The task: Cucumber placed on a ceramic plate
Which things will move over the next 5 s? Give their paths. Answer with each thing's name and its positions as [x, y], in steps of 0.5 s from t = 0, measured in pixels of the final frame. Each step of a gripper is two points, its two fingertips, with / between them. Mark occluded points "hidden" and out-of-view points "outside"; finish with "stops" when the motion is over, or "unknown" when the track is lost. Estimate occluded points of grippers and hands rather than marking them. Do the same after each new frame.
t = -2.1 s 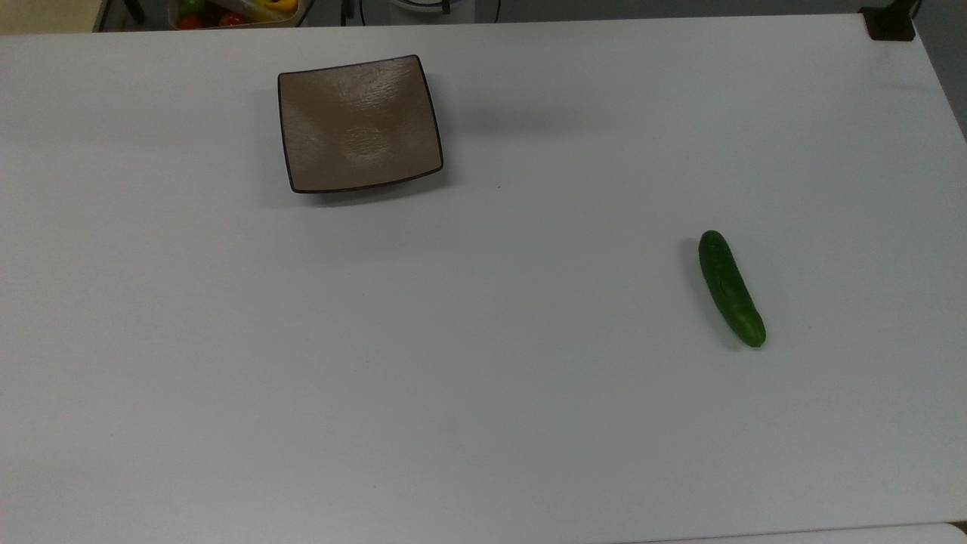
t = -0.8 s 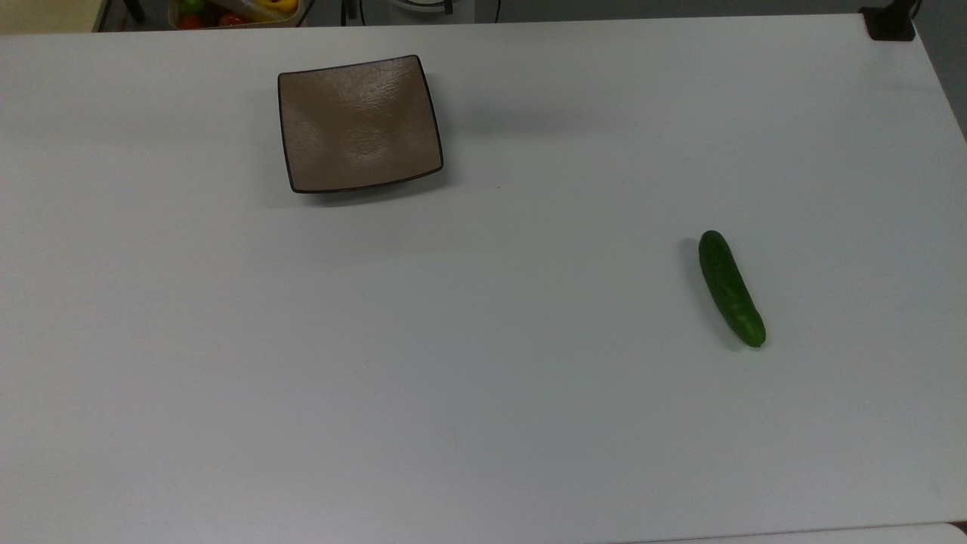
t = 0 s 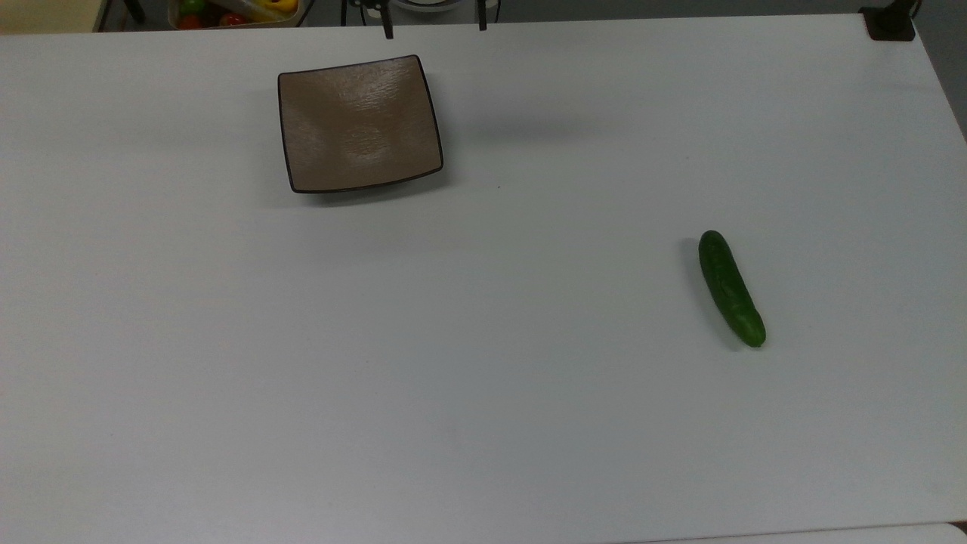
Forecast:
green cucumber: [731, 289] [731, 289] [731, 289] [731, 289] [731, 289] [731, 289] [731, 289] [731, 289] [730, 292] [734, 285] [735, 247]
gripper: [395, 31]/[480, 24] [485, 55]/[570, 41] [586, 143]/[672, 125] [651, 206]/[732, 190] [690, 246]/[764, 229] [704, 276]/[772, 263] [705, 290]/[768, 276] [698, 299]/[759, 287] [713, 302]/[742, 296] [719, 300]/[747, 294] [716, 254]/[748, 249]

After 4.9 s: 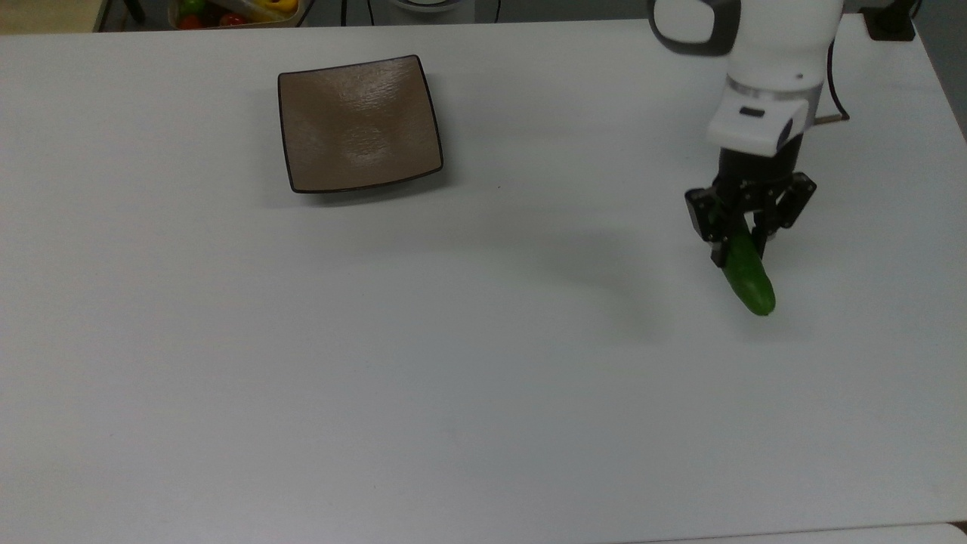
green cucumber: [740, 254] [690, 195] [578, 132] [473, 84] [396, 79] [356, 95] [364, 119] stops
gripper: [720, 261]/[752, 256] [670, 200]/[706, 197] [556, 129]/[593, 126] [455, 78]/[489, 75] [379, 75]/[410, 71] [340, 95]/[370, 91] [350, 121]/[377, 117] [339, 114]/[383, 107] [319, 91]/[384, 82] [307, 14]/[385, 14] outside

